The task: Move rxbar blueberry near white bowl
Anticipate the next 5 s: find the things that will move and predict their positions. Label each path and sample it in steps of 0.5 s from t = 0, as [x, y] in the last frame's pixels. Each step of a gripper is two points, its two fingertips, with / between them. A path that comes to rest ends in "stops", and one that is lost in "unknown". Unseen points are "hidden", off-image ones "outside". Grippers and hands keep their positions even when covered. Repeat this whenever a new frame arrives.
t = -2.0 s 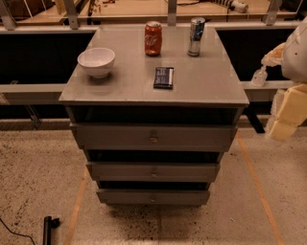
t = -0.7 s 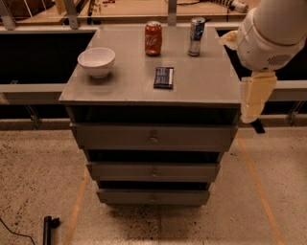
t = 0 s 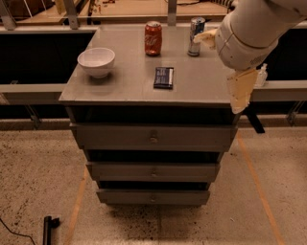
robot gripper: [194, 40]/[236, 112] [189, 39]/[238, 99] [183, 40]/[240, 86] [180, 39]/[240, 78] [171, 43]/[235, 72] [162, 51]/[227, 68] [157, 64]/[222, 67] [156, 63]/[218, 62] [153, 60]/[213, 62] [149, 57]/[207, 64] [145, 54]/[201, 66]

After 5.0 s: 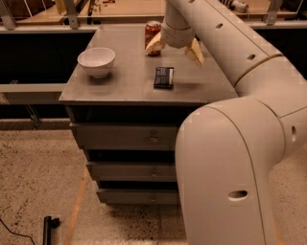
dark blue snack bar: [164, 78] [164, 78] [164, 78] [164, 78] [164, 78] [163, 78] [163, 78] [157, 72] [149, 62] [140, 66] [131, 70]
robot gripper: [145, 54]/[201, 66] [142, 56]/[198, 68] [139, 60]/[195, 70] [139, 67]/[190, 73] [147, 77]/[178, 78] [151, 79]/[173, 80] [153, 80]/[172, 80] [147, 73]/[166, 77] [139, 61]/[158, 68] [131, 64]/[149, 73] [123, 67]/[140, 78]

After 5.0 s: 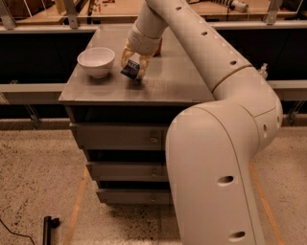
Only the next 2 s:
dark blue snack bar: [131, 70] [127, 74] [123, 79] stops
robot gripper: [123, 67]/[140, 78] [117, 64]/[136, 78] [112, 62]/[132, 78] [109, 39]/[158, 75] [135, 20]/[187, 62]

